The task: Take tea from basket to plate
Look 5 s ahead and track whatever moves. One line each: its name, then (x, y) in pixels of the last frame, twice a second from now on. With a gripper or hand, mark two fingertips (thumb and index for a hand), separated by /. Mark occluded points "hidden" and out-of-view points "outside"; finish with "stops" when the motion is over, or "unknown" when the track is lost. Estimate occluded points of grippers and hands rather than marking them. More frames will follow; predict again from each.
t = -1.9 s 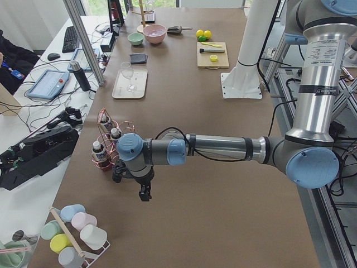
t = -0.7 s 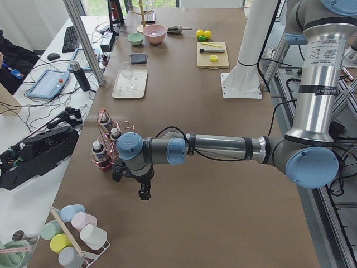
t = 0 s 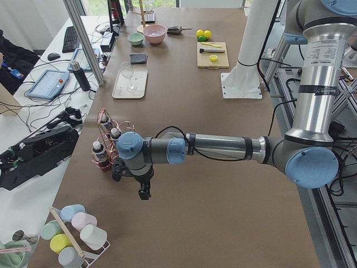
robot's left gripper: (148, 196)/(151, 176) (148, 196)/(151, 176) (148, 196)/(151, 176) (148, 195)/(151, 176) (148, 196)/(151, 176) (148, 196)/(151, 176) (149, 196)/(152, 177) (149, 198)/(152, 178) (147, 197)/(151, 177) (131, 180)/(140, 162) (117, 158)/(132, 144)

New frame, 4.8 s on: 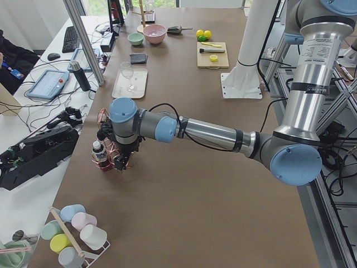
copper wire bottle basket: (115, 145) (115, 145) (115, 145) (115, 145) (115, 145) (115, 145) (116, 144) (120, 136) (125, 128) (143, 111) (162, 95)
tea bottle with white cap: hidden hidden (109, 127) (109, 127) (109, 127) (109, 127) (109, 126) (112, 119) (114, 112) (132, 97) (150, 81)
tea bottle with white cap: (102, 156) (102, 156) (102, 156) (102, 156) (102, 156) (102, 156) (102, 155) (107, 148) (112, 141) (132, 124) (153, 107)
tea bottle with white cap: hidden hidden (120, 142) (120, 142) (120, 142) (120, 142) (121, 141) (126, 133) (132, 125) (150, 108) (168, 91)
robot's left gripper: (123, 167)/(135, 151) (111, 146)/(129, 136) (105, 126)/(125, 123) (93, 113)/(114, 113) (88, 114)/(108, 114) (90, 119)/(109, 119) (95, 119)/(107, 119) (99, 115)/(104, 115) (111, 97)/(116, 97) (131, 76)/(136, 76) (156, 65)/(160, 64)

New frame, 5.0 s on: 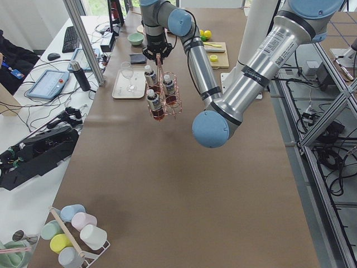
copper wire bottle basket: (164, 93) (170, 88) (175, 84) (180, 80) (181, 79) stops
tea bottle with white cap: (152, 80) (159, 75) (166, 71) (171, 68) (172, 67) stops
tea bottle with white cap: (155, 105) (161, 99) (168, 93) (172, 89) (174, 88) stops
tea bottle with white cap: (170, 90) (175, 85) (181, 80) (185, 76) (186, 75) stops
robot's left gripper: (157, 65)/(162, 64) (171, 59)/(175, 58) (172, 56)/(176, 55) (173, 52)/(176, 51) (174, 51)/(178, 50) (176, 52)/(179, 51) (176, 53)/(179, 52) stops
robot's right gripper: outside outside outside outside outside outside outside outside (172, 6)/(174, 2) (164, 13)/(168, 10) (164, 26)/(170, 23)

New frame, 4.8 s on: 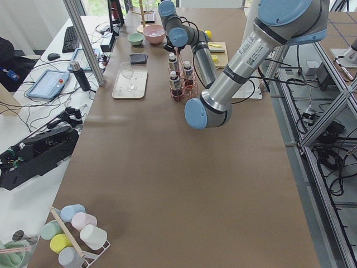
copper wire bottle basket: (183, 79) (183, 79) (183, 79) (183, 79) (183, 79) (183, 79) (183, 79) (182, 78) (178, 74) (174, 71) (161, 84)
tea bottle with white cap: (174, 66) (174, 66) (174, 66) (174, 66) (174, 66) (173, 62) (171, 55) (164, 51) (151, 54) (138, 57) hidden
tea bottle with white cap: (176, 87) (176, 87) (176, 87) (176, 87) (176, 87) (176, 87) (176, 87) (174, 86) (171, 83) (168, 81) (156, 95)
tea bottle with white cap: (189, 74) (189, 74) (189, 74) (189, 74) (189, 74) (189, 74) (189, 74) (187, 73) (184, 71) (180, 68) (168, 81)
robot's left gripper: (176, 55)/(179, 55) (176, 55)/(179, 55) (176, 55)/(179, 54) (176, 54)/(179, 53) (176, 54)/(179, 54) (175, 55)/(179, 54) (176, 55)/(179, 54) (176, 55)/(179, 54) (176, 53)/(179, 52) (174, 48)/(178, 47) (164, 47)/(168, 46)
robot's right gripper: (164, 21)/(169, 18) (164, 31)/(171, 28) (167, 45)/(174, 40) (164, 54)/(171, 48) (169, 59)/(174, 53) (170, 58)/(173, 55) (170, 49)/(172, 47) (162, 24)/(166, 23) (142, 24)/(145, 23) (132, 42)/(134, 40) (132, 49)/(134, 47)

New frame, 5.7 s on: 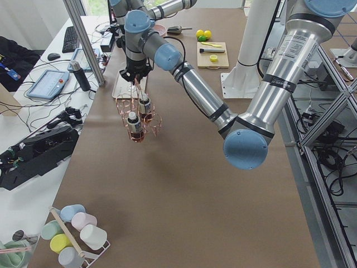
copper wire bottle basket: (138, 114) (130, 130) (119, 138) (108, 146) (110, 146) (113, 147) stops
tea bottle with white cap: (135, 127) (122, 144) (107, 153) (94, 160) (96, 160) (98, 160) stops
tea bottle with white cap: (146, 108) (137, 125) (125, 134) (115, 142) (117, 143) (119, 143) stops
seated person's hand: outside outside outside (4, 54)/(7, 57) (5, 55)/(8, 58) (6, 56)/(8, 58) (7, 57)/(8, 59) (6, 55)/(9, 58) (7, 65)/(10, 69) (9, 78)/(11, 83) (9, 82)/(11, 86)
robot's left gripper: (133, 85)/(138, 83) (118, 107)/(123, 106) (102, 113)/(107, 113) (90, 123)/(95, 123) (91, 126)/(96, 127) (92, 126)/(97, 127) (87, 122)/(101, 125) (84, 116)/(105, 118) (92, 121)/(109, 116) (85, 135)/(97, 122) (103, 180)/(109, 160)
robot's right gripper: (134, 53)/(136, 51) (132, 49)/(137, 43) (144, 31)/(147, 26) (163, 12)/(164, 8) (177, 2)/outside (184, 1)/outside (183, 3)/outside (183, 4)/outside (181, 4)/outside stops

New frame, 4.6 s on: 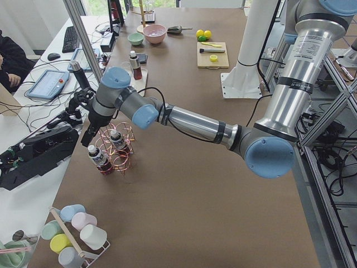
robot's left gripper: (85, 145)/(96, 130) (114, 192)/(118, 171) (137, 204)/(136, 183) (142, 204)/(140, 183) (143, 199)/(141, 179) (145, 196)/(145, 177) (151, 202)/(150, 182) stops

